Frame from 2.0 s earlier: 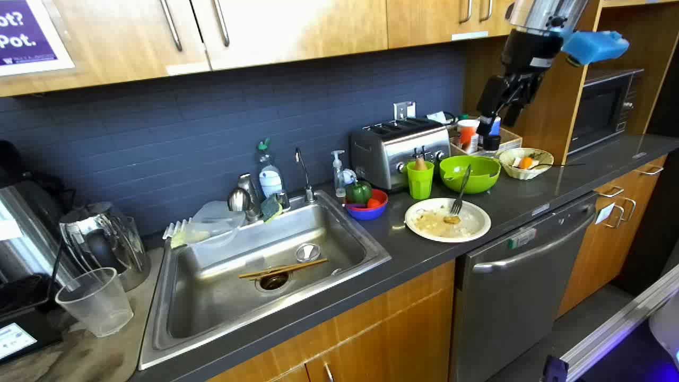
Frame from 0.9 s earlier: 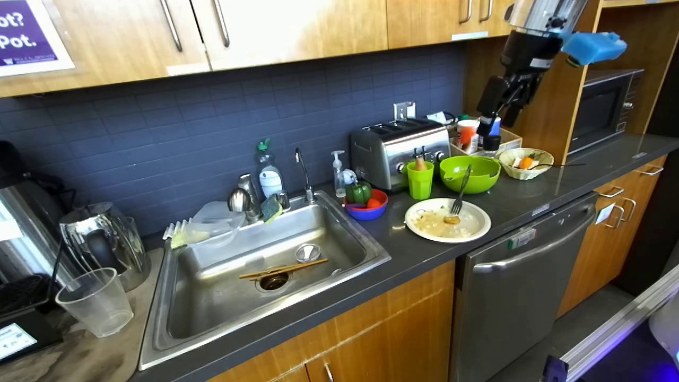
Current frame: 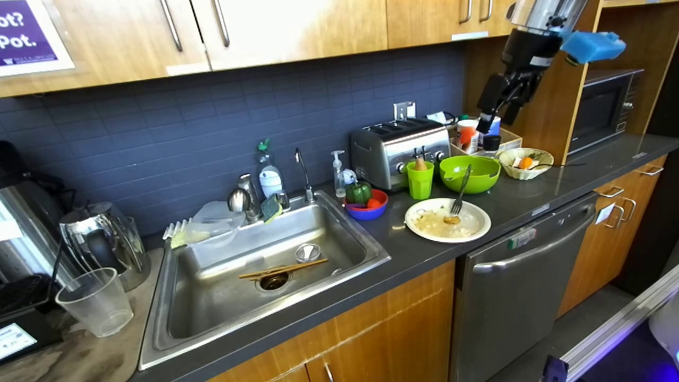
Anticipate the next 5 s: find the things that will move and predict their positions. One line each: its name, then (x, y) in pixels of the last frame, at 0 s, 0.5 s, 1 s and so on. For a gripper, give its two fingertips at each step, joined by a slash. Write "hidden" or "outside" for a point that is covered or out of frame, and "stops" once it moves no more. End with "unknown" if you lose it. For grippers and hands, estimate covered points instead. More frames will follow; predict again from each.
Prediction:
gripper: (504, 124)/(482, 132) (514, 120)/(489, 127) (528, 114)/(501, 117) (530, 112)/(503, 111) (521, 124)/(496, 119) (510, 134)/(487, 125) (504, 138)/(480, 128) (505, 138)/(481, 129) (503, 138)/(480, 129) (498, 137)/(478, 126) (493, 148)/(475, 136)

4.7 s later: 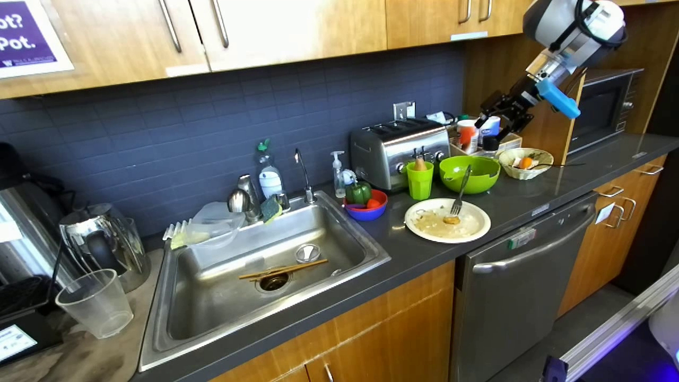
gripper: (496, 141)/(477, 129) (492, 155)/(474, 142) (491, 163)/(474, 147) (486, 163)/(472, 145) (483, 169)/(470, 152) (481, 172)/(467, 155) (477, 171)/(464, 155) (474, 172)/(464, 159) (477, 175)/(467, 163) (472, 174)/(469, 169) (471, 172)/(471, 172)

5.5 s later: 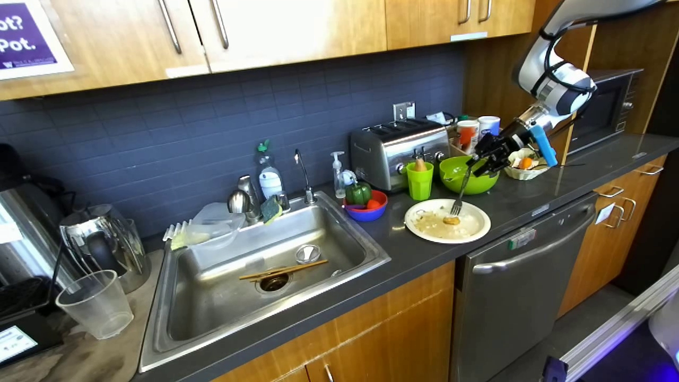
gripper: (475, 175)/(468, 167) (477, 170)/(466, 154) (476, 169)/(465, 153) (473, 170)/(463, 157) (467, 168)/(464, 164) (470, 167)/(467, 164) (477, 169)/(469, 158) (473, 171)/(462, 155) (472, 173)/(461, 157) (469, 171)/(458, 155) (464, 169)/(455, 156)

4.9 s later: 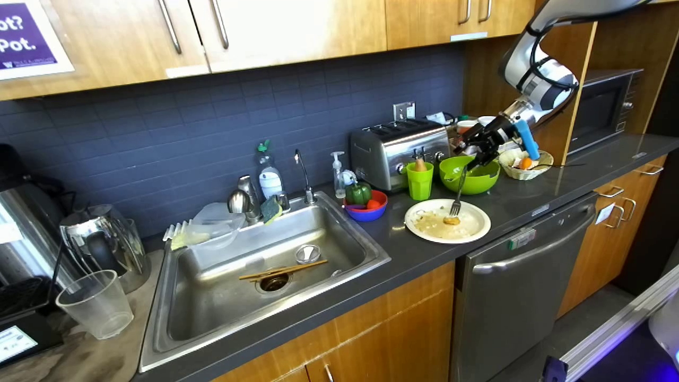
metal fork: (459, 193) (457, 193) (454, 189) (456, 183) (457, 176) (460, 172) (465, 172) (466, 174) (458, 179) stops
gripper: (465, 169)/(455, 154) (460, 168)/(455, 162) (458, 166)/(458, 165) (460, 164)/(459, 163) (458, 151)/(458, 150) (465, 151)/(464, 150) (469, 149)/(468, 148) (471, 146)/(470, 145) (460, 149)/(459, 149) (460, 149)/(459, 149) (458, 154)/(458, 154)

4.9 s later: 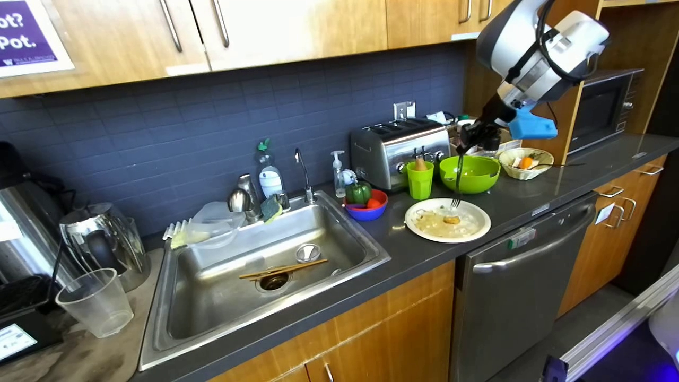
metal fork: (458, 181) (457, 185) (457, 186) (458, 191) (458, 193) (459, 197) (459, 201) (459, 199) (458, 194) stops
gripper: (459, 153)/(458, 153) (458, 155)/(457, 155) (457, 157)/(457, 157) (458, 162)/(457, 162) (457, 163)/(456, 163) (457, 168)/(456, 168) (458, 173)/(457, 173) (457, 171)/(456, 171) (457, 165)/(456, 165) (459, 160)/(458, 160) (461, 160)/(460, 160)

